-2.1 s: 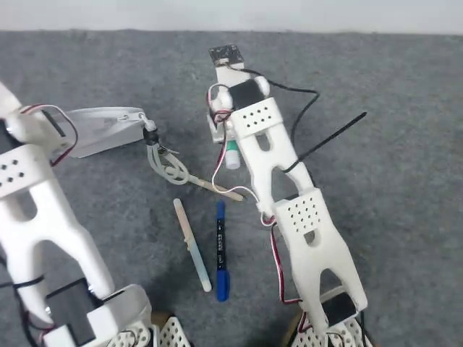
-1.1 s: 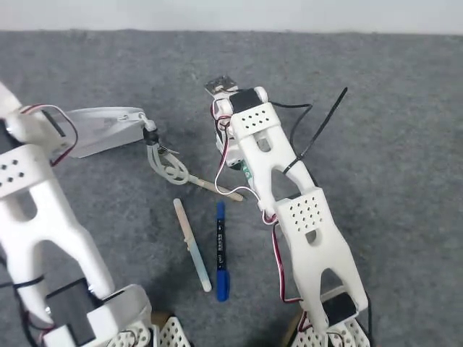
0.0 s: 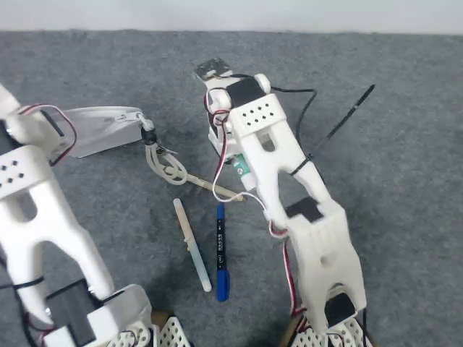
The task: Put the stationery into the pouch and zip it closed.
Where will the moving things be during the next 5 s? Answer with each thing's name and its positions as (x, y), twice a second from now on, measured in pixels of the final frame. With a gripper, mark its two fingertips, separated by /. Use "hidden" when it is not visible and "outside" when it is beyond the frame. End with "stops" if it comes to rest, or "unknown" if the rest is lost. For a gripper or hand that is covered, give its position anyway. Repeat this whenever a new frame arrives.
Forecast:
translucent zipper pouch: (93, 132) (122, 130) (142, 130) (142, 130) (142, 130) (142, 131) (141, 133) (140, 135) (138, 135) (137, 136) (111, 138)
green and white glue stick: (240, 166) (247, 168) (250, 160) (215, 147) (185, 129) (160, 118) (154, 124) (149, 130) (150, 139) (150, 141) hidden
left gripper: (59, 142)/(58, 137) (86, 136)/(85, 131) (108, 132)/(107, 127) (108, 132)/(107, 127) (108, 132)/(107, 127) (108, 132)/(107, 127) (107, 133)/(106, 128) (106, 133)/(105, 128) (104, 134)/(103, 129) (103, 134)/(103, 129) (77, 142)/(75, 137)
right gripper: (230, 160)/(245, 153) (235, 160)/(251, 153) (239, 153)/(255, 146) (203, 142)/(224, 133) (175, 119)/(199, 112) (149, 112)/(173, 103) (145, 123)/(165, 111) (140, 134)/(157, 118) (149, 141)/(170, 119) (166, 151)/(187, 131) (195, 153)/(220, 139)

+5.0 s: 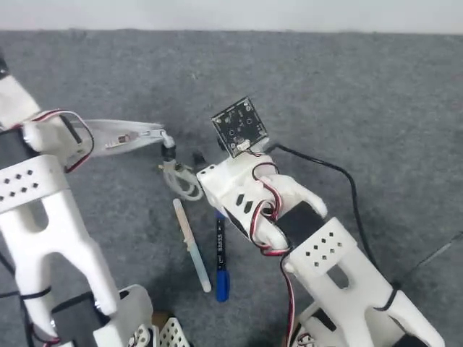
translucent zipper pouch: (111, 138) (101, 140) (100, 141) (100, 141) (100, 141) (100, 141) (100, 141) (105, 140) (125, 137) (139, 136) (142, 137)
blue and black marker: (221, 252) (221, 252) (221, 252) (221, 252) (221, 252) (219, 261) (219, 263) (221, 259) (221, 249) (211, 230) (190, 201)
left gripper: (77, 142)/(75, 137) (68, 145)/(67, 140) (67, 147)/(65, 142) (67, 147)/(65, 142) (67, 147)/(65, 142) (67, 147)/(65, 142) (67, 147)/(65, 142) (72, 145)/(71, 140) (91, 140)/(90, 135) (104, 137)/(103, 132) (108, 137)/(107, 132)
right gripper: (195, 153)/(220, 139) (210, 186)/(231, 171) (208, 210)/(229, 197) (208, 213)/(229, 204) (210, 211)/(230, 205) (207, 215)/(221, 210) (206, 214)/(218, 210) (208, 210)/(220, 206) (214, 203)/(226, 199) (216, 190)/(225, 184) (211, 168)/(220, 161)

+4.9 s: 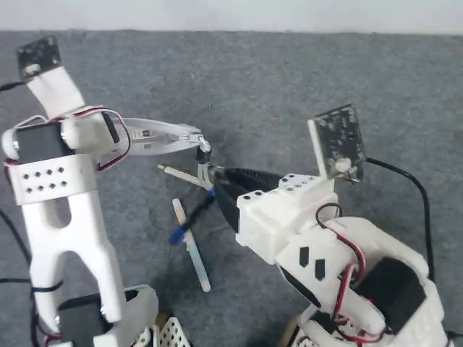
translucent zipper pouch: (142, 137) (142, 137) (142, 137) (142, 137) (141, 137) (139, 138) (112, 143) (75, 150) (62, 154) (55, 157) (55, 157)
blue and black marker: (198, 212) (179, 162) (185, 126) (182, 130) (166, 136) (160, 141) hidden hidden hidden hidden hidden
left gripper: (108, 137)/(107, 132) (108, 137)/(107, 132) (108, 137)/(107, 132) (108, 137)/(107, 132) (107, 137)/(107, 132) (105, 138)/(104, 133) (78, 146)/(77, 141) (42, 158)/(40, 153) (30, 164)/(27, 160) (23, 166)/(20, 162) (23, 166)/(20, 162)
right gripper: (214, 176)/(222, 169) (212, 132)/(223, 126) (223, 95)/(233, 90) (212, 100)/(222, 95) (187, 123)/(199, 116) (193, 133)/(214, 121) (199, 148)/(224, 134) (199, 170)/(223, 157) (181, 207)/(200, 190) (174, 221)/(194, 207) (175, 220)/(190, 210)

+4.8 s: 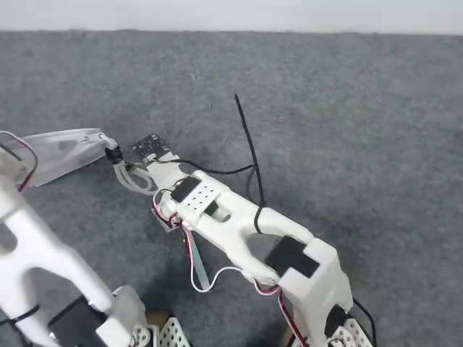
translucent zipper pouch: (55, 157) (55, 157) (57, 156) (66, 152) (111, 134) (132, 133) (135, 140) (137, 145) stops
blue and black marker: hidden hidden hidden hidden hidden (150, 137) (153, 144) (155, 147) stops
pastel pink and blue pen: (191, 245) (197, 247) (207, 250) (216, 241) (234, 214) (239, 210) (235, 217) (221, 211) (189, 174) (166, 138) (157, 119)
left gripper: (23, 166)/(20, 162) (22, 166)/(20, 162) (25, 165)/(22, 161) (33, 159)/(30, 155) (77, 139)/(76, 134) (99, 132)/(98, 127) (101, 138)/(100, 133) (102, 141)/(101, 136) (102, 141)/(101, 136) (100, 141)/(99, 136) (98, 142)/(98, 137)
right gripper: (174, 222)/(192, 209) (176, 218)/(187, 213) (185, 221)/(195, 214) (198, 209)/(208, 203) (221, 181)/(232, 176) (228, 178)/(239, 173) (222, 181)/(236, 173) (209, 176)/(226, 165) (185, 142)/(206, 132) (169, 113)/(193, 104) (161, 95)/(182, 87)

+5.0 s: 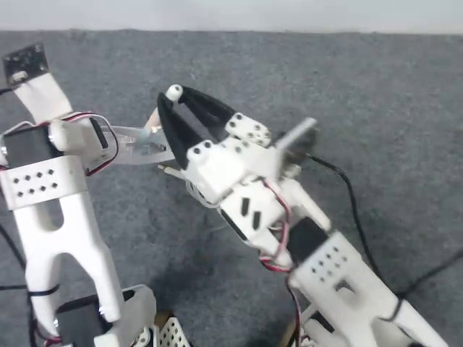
translucent zipper pouch: (134, 145) (134, 145) (134, 146) (133, 148) (128, 149) (111, 151) (88, 155) (65, 159) (52, 161) stops
pastel pink and blue pen: (157, 118) (144, 137) (137, 148) (137, 150) (137, 151) hidden hidden hidden hidden hidden hidden
left gripper: (98, 142)/(98, 137) (98, 142)/(98, 137) (98, 143)/(98, 138) (99, 145)/(98, 140) (94, 146)/(93, 141) (77, 152)/(75, 147) (55, 160)/(52, 155) (32, 168)/(30, 164) (20, 173)/(17, 168) stops
right gripper: (161, 94)/(181, 86) (144, 128)/(156, 120) (134, 148)/(143, 139) (134, 152)/(146, 138) (141, 158)/(156, 139) (151, 167)/(166, 148) (156, 175)/(171, 157) (161, 183)/(176, 166) (173, 193)/(188, 177) (179, 190)/(194, 173) (185, 186)/(200, 170)

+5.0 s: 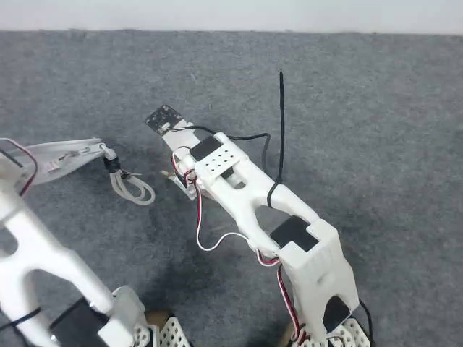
translucent zipper pouch: (52, 161) (52, 161) (52, 161) (52, 161) (52, 161) (53, 161) (58, 159) (68, 155) (78, 151) (107, 143) (143, 143)
blue and black marker: hidden hidden hidden hidden hidden hidden hidden hidden (87, 146) (113, 139) (150, 144)
beige pen: (203, 188) hidden hidden hidden (196, 209) (198, 210) (199, 209) (202, 206) (205, 204) (215, 194) (238, 175)
left gripper: (22, 172)/(19, 168) (22, 172)/(19, 168) (22, 172)/(19, 168) (22, 172)/(19, 168) (22, 172)/(19, 168) (22, 172)/(19, 167) (27, 169)/(24, 165) (36, 164)/(34, 159) (46, 158)/(44, 153) (73, 148)/(71, 143) (104, 140)/(103, 134)
right gripper: (186, 185)/(200, 169) (176, 201)/(192, 185) (177, 202)/(192, 187) (180, 203)/(194, 190) (184, 205)/(196, 195) (186, 209)/(197, 200) (188, 206)/(197, 198) (191, 201)/(200, 194) (193, 196)/(202, 189) (204, 181)/(213, 175) (227, 156)/(237, 152)

